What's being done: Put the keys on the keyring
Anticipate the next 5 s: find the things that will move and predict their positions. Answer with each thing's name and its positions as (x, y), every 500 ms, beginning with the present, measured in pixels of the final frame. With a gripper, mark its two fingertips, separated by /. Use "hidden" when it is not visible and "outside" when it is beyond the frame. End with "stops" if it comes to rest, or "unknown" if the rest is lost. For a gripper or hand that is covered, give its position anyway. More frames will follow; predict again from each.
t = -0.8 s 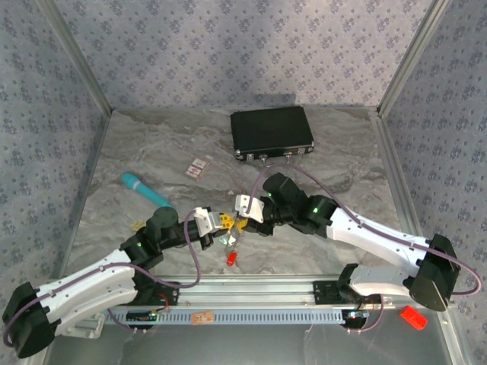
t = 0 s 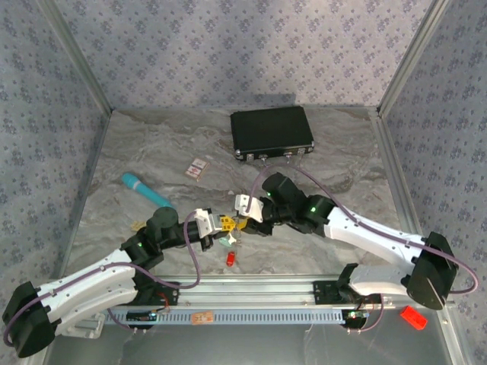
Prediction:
large flat metal keyring: (234, 235) (237, 240) (233, 239) (239, 238) (237, 237) (239, 231) (231, 225) (243, 230) (256, 239) stops
key with green tag: (227, 241) (227, 243) (228, 243) (227, 244) (225, 243) (225, 243) (226, 244) (225, 252) (226, 259) stops
key with yellow tag: (241, 224) (243, 231) (239, 224) (240, 221) (244, 219) hidden hidden hidden hidden (288, 217) (288, 217)
robot's left gripper: (235, 224)/(235, 224) (234, 222)/(234, 222) (233, 221)/(233, 221) (233, 221)/(233, 221) (233, 220)/(233, 220) (220, 199)/(235, 225) (160, 184)/(190, 191) (156, 190)/(185, 194) (159, 190)/(188, 195) (160, 190)/(189, 195) (145, 184)/(174, 185)
robot's right gripper: (239, 226)/(240, 219) (240, 233)/(241, 223) (235, 226)/(236, 222) (239, 219)/(239, 218) (242, 217)/(242, 217) (245, 210)/(245, 210) (222, 202)/(222, 202) (253, 198)/(253, 197) (285, 217)/(285, 216) (303, 215)/(305, 206) (325, 181)/(336, 178)

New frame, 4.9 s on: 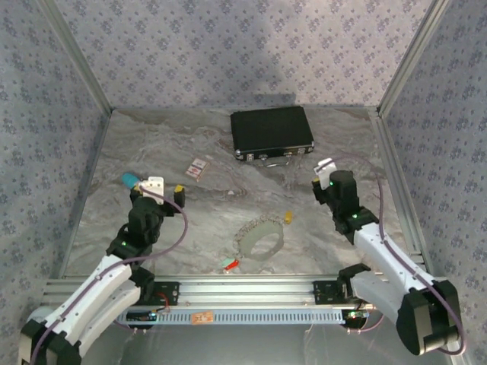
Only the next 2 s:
robot's left gripper: (148, 186)/(177, 187) (134, 180)/(163, 178) (134, 179)/(162, 176) (142, 178)/(168, 178) (138, 173)/(164, 171)
robot's right gripper: (318, 179)/(329, 175) (332, 180)/(341, 180) (326, 180)/(335, 179) (326, 175)/(335, 174) (327, 174)/(337, 173)

